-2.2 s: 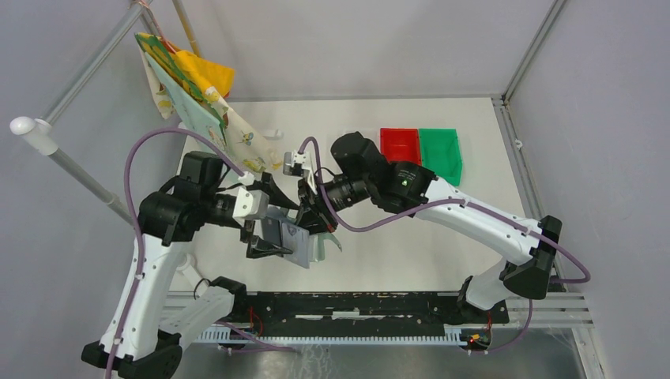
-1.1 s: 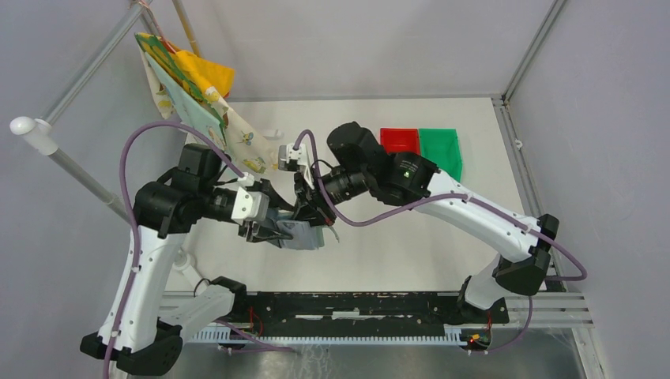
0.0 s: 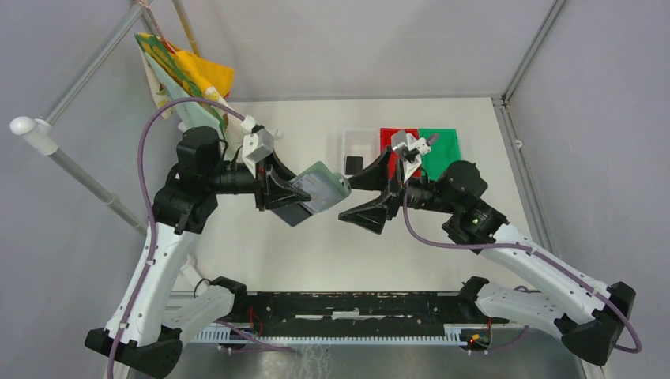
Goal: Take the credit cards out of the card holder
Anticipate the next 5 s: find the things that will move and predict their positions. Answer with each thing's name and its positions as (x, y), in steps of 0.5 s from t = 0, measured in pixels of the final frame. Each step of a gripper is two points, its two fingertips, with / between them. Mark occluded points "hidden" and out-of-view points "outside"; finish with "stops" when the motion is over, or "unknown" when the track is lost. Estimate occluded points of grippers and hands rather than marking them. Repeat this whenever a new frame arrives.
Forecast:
black credit card: (292, 209) (295, 201) (295, 203) (297, 212) (301, 213) (299, 217) (300, 221) (302, 216) (303, 212) (308, 209) (314, 202)
robot's left gripper: (310, 187)/(311, 195) (313, 169)/(314, 177) (313, 176)/(313, 184) (310, 184)/(309, 196) (310, 182)/(305, 219) (309, 195)/(308, 202) (311, 196)/(310, 204) (313, 186)/(305, 223) (309, 203)/(303, 229) (308, 204)/(307, 213) (312, 199)/(313, 204)
robot's right gripper: (339, 213)/(342, 183) (335, 199)/(334, 178) (332, 178)/(332, 178) (330, 184)/(330, 184) (328, 187)/(328, 187) (328, 194)/(327, 188) (311, 205)/(311, 200) (312, 202)/(312, 201) (322, 191)/(322, 190) (329, 193)/(329, 192) (349, 176)/(357, 160)

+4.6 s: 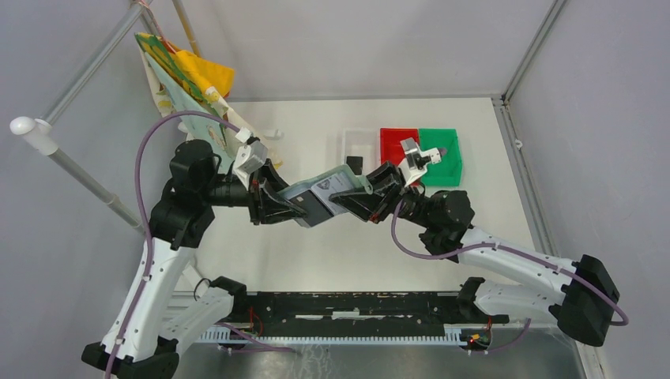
pale green card holder: (322, 195) (323, 193) (320, 201) (320, 203) (320, 205) (314, 208) (312, 208) (309, 210) (305, 213) (305, 204) (308, 189)
black credit card: (310, 208) (315, 200) (311, 206) (310, 209) (310, 211) (306, 211) (306, 211) (303, 211) (300, 212) (302, 204) (305, 190)
robot's left gripper: (309, 203)/(309, 211) (310, 199)/(312, 203) (307, 206)/(309, 210) (308, 210)/(309, 214) (307, 211)/(308, 215) (303, 212)/(305, 215) (302, 211)/(306, 213) (303, 206)/(307, 208) (306, 202)/(310, 206) (306, 199)/(309, 202) (310, 181)/(313, 183)
robot's right gripper: (331, 194)/(330, 188) (352, 170)/(362, 155) (337, 201)/(339, 191) (328, 218)/(327, 210) (324, 222)/(323, 216) (317, 219)/(317, 216) (314, 219)/(315, 216) (312, 216)/(313, 213) (304, 219)/(305, 218) (309, 215)/(310, 212) (309, 204)/(308, 203)

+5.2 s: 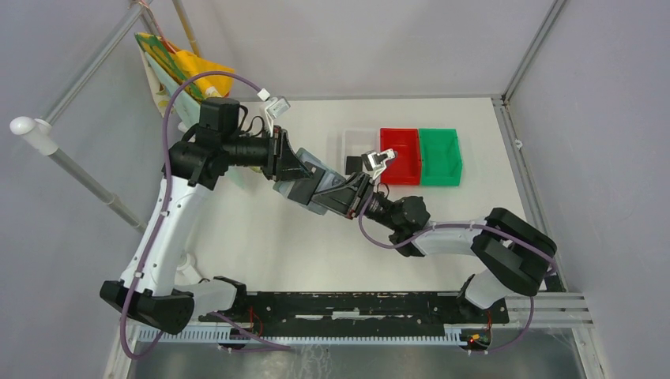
robot's right gripper: (311, 198)/(309, 197) (311, 195)/(309, 194) (312, 192)/(311, 192) (320, 193)/(317, 192) (314, 189)/(311, 189) (310, 186)/(310, 186) (314, 188)/(314, 188) (319, 189)/(319, 189) (318, 189)/(316, 188) (320, 193)/(320, 193) (328, 193)/(326, 193)

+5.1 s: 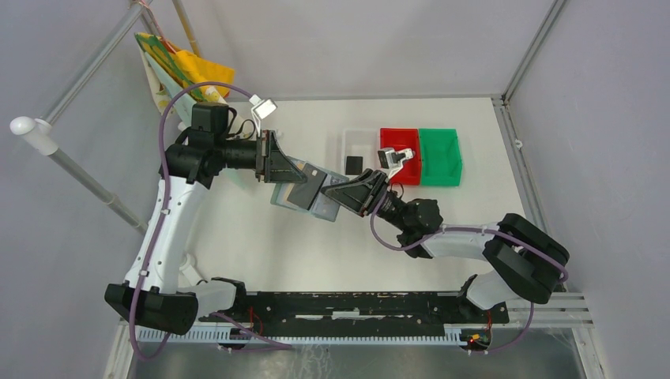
robot's right gripper: (325, 191)/(322, 189) (317, 192)/(314, 190) (313, 191)/(313, 191) (317, 194)/(317, 194) (320, 196)/(320, 196) (320, 196)/(320, 196) (324, 200)/(324, 200) (318, 197)/(315, 196) (311, 195)/(311, 195) (313, 197)/(313, 197) (319, 198)/(319, 198)

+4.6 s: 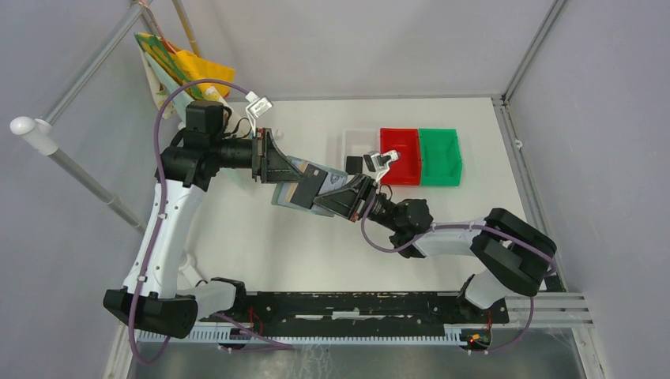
pale green card holder: (309, 185) (312, 187) (314, 187) (309, 186) (311, 188) (312, 188) (310, 185) (308, 183) (308, 182) (309, 176) (313, 163)
black credit card: (309, 186) (312, 188) (315, 189) (320, 191) (324, 194) (356, 175) (370, 153) (361, 151) (356, 159) stops
robot's left gripper: (305, 176)/(306, 178) (306, 177)/(307, 178) (307, 177)/(308, 178) (306, 177)/(307, 178) (306, 176)/(307, 177) (305, 175)/(306, 177) (303, 173)/(305, 175) (301, 173)/(302, 175) (299, 172)/(301, 175) (300, 167)/(301, 170) (300, 151)/(301, 155)
robot's right gripper: (313, 197)/(313, 197) (319, 198)/(319, 198) (322, 199)/(322, 199) (325, 199)/(322, 197) (317, 193)/(317, 193) (346, 194)/(346, 194) (372, 141)/(372, 141) (361, 158)/(361, 158) (354, 163)/(359, 163) (358, 134)/(377, 132) (367, 199)/(374, 190)

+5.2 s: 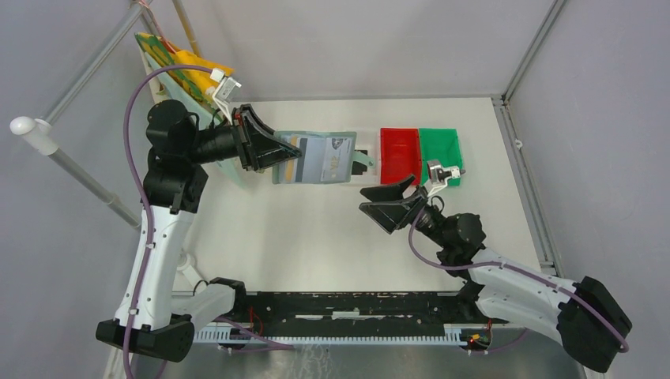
pale green card holder: (314, 157) (314, 167) (313, 178) (316, 197) (314, 204) (312, 211) (317, 200) (322, 190) (320, 196) (322, 200) (323, 204)
robot's left gripper: (300, 147)/(301, 151) (300, 146)/(301, 149) (292, 156)/(300, 178) (295, 178)/(299, 201) (307, 198)/(308, 222) (312, 216)/(312, 216) (322, 186)/(322, 186) (321, 184)/(321, 184) (319, 185)/(320, 195) (320, 192)/(320, 199) (322, 192)/(323, 198)
robot's right gripper: (360, 203)/(361, 189) (339, 174)/(335, 164) (333, 167)/(333, 167) (339, 214)/(339, 214) (324, 214)/(324, 214) (314, 215)/(316, 206) (334, 217)/(343, 191) (336, 200)/(338, 178) (324, 191)/(324, 191) (322, 196)/(322, 196) (327, 196)/(327, 196)

